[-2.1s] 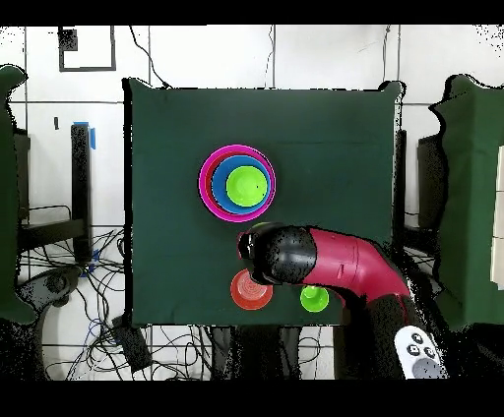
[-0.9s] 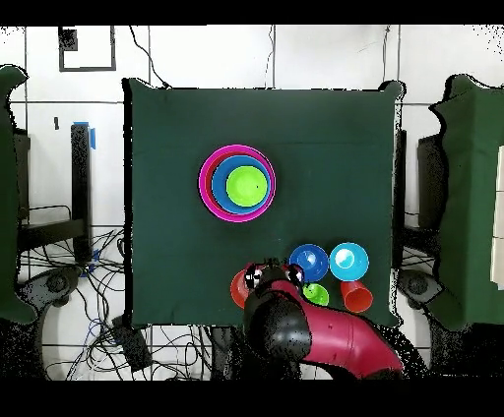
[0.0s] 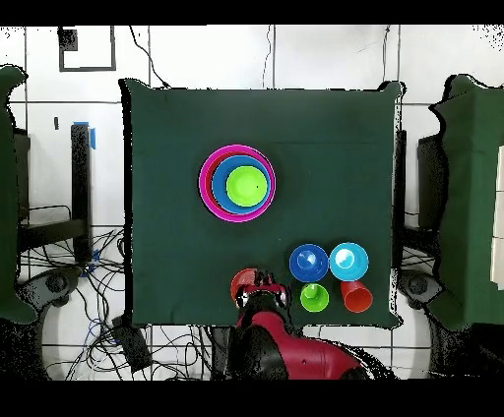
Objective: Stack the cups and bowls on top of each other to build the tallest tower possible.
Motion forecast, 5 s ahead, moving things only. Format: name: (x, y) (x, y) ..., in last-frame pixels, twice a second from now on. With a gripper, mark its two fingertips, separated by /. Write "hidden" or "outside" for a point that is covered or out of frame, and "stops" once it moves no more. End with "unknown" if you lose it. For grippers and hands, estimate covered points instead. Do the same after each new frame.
gripper: (262, 272)/(262, 272) (259, 279)/(259, 279) (260, 277)/(260, 277) (263, 278)/(263, 278) (264, 278)/(264, 278) (268, 279)/(268, 279) (262, 279)/(278, 281) (256, 282)/(272, 283) (242, 290)/(257, 290) (240, 293)/(255, 292) (237, 293)/(252, 292)

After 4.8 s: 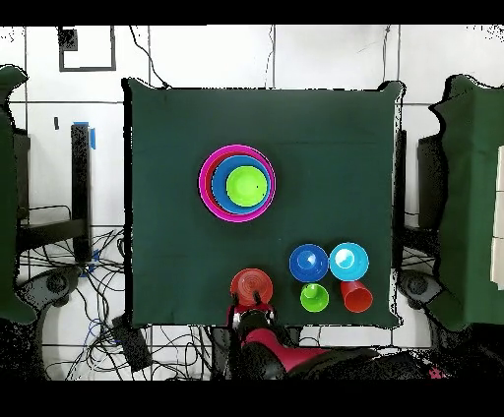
gripper: (239, 293)/(254, 292) (237, 292)/(252, 292) (233, 296)/(248, 295) (236, 298)/(251, 296) (247, 291)/(262, 291) (257, 295)/(273, 296) (264, 294)/(280, 296) (255, 285)/(270, 286) (251, 288)/(265, 288) stops

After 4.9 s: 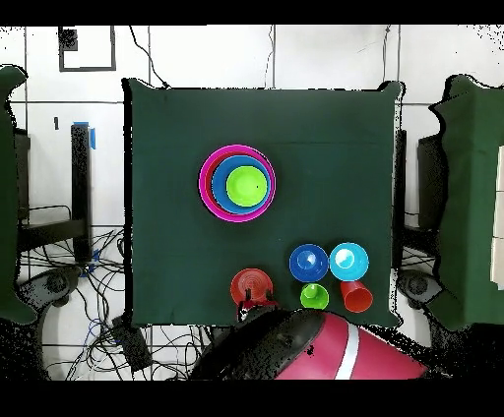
gripper: (252, 290)/(266, 290) (257, 287)/(271, 287) (263, 288)/(278, 288) (261, 283)/(275, 283) (263, 279)/(277, 278) (262, 279)/(276, 278) (261, 280)/(275, 279) (261, 281)/(274, 280) (269, 281)/(269, 281) (269, 281)/(269, 281) (273, 277)/(273, 277)

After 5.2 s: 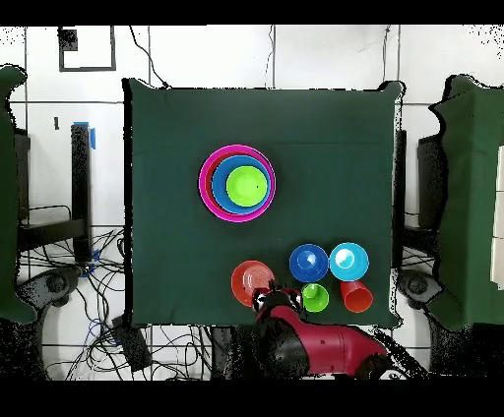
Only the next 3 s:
small red bowl: (253, 283) (253, 280) (246, 285) (244, 295) (249, 283) (254, 270) (257, 264)
gripper: (276, 280)/(276, 280) (279, 277)/(279, 277) (268, 284)/(268, 284) (267, 297)/(267, 297) (272, 284)/(272, 284) (277, 265)/(277, 265) (281, 267)/(281, 267)

